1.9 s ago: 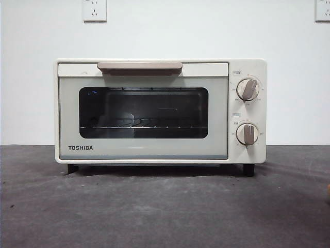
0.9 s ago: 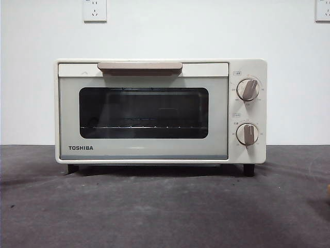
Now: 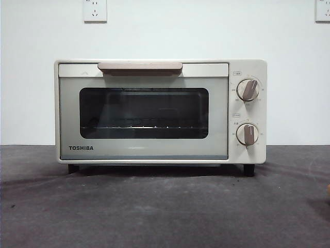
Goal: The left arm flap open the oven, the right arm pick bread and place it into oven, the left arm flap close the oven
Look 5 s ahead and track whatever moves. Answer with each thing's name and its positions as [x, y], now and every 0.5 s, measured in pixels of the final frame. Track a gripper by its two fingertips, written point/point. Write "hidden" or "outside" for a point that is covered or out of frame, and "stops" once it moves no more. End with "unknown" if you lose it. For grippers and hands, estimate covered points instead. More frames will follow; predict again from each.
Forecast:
golden bread roll: [329, 192] [329, 192] [329, 192] [329, 192] [329, 192] [329, 188] [329, 139] [328, 41] hidden hidden hidden
left gripper: outside outside outside outside outside outside outside outside [123, 45]/[127, 41] [128, 62]/[132, 58] [128, 65]/[132, 62]

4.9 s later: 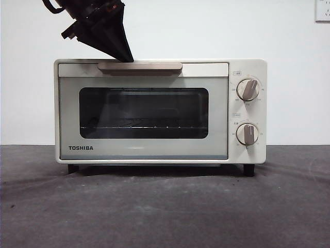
oven door with glass window: [143, 111] [142, 110] [140, 112] [138, 120] [136, 129] [133, 169] [133, 179] stops
golden bread roll: hidden hidden hidden hidden hidden hidden hidden hidden [270, 8] [205, 47] [187, 97]
left gripper: [128, 64]/[133, 61] [126, 68]/[131, 65] [123, 80]/[128, 76] [113, 102]/[118, 98] [110, 125]/[115, 120] [103, 146]/[109, 140] [96, 110]/[102, 103] outside outside outside outside
right gripper: outside outside outside outside outside outside outside outside outside [195, 29]/[211, 47] [183, 85]/[198, 93]

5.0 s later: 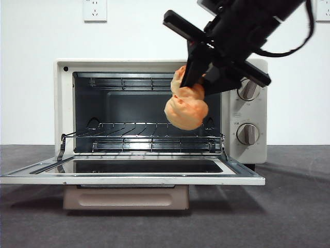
golden bread roll: [187, 99] [188, 107] [190, 109] [189, 113] [187, 118] stops
left gripper: outside outside outside outside outside outside outside [49, 11]/[54, 6] [8, 122]/[10, 119] outside [5, 195]/[9, 190]
right gripper: [182, 87]/[197, 96] [184, 97]/[199, 102] [182, 102]/[201, 108] [172, 102]/[202, 112] [169, 93]/[205, 109] [173, 41]/[216, 66] outside outside outside outside outside

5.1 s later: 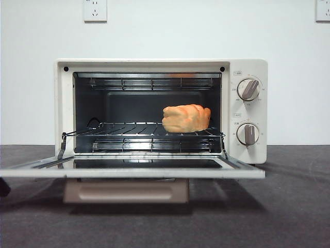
oven door with glass window: [133, 175] [140, 111] [143, 111] stops
golden bread roll: [187, 118] [184, 108] [184, 115] stops
left gripper: [5, 195]/[9, 190] [49, 104]/[51, 101] [58, 78]/[59, 74] outside outside outside outside outside outside outside outside

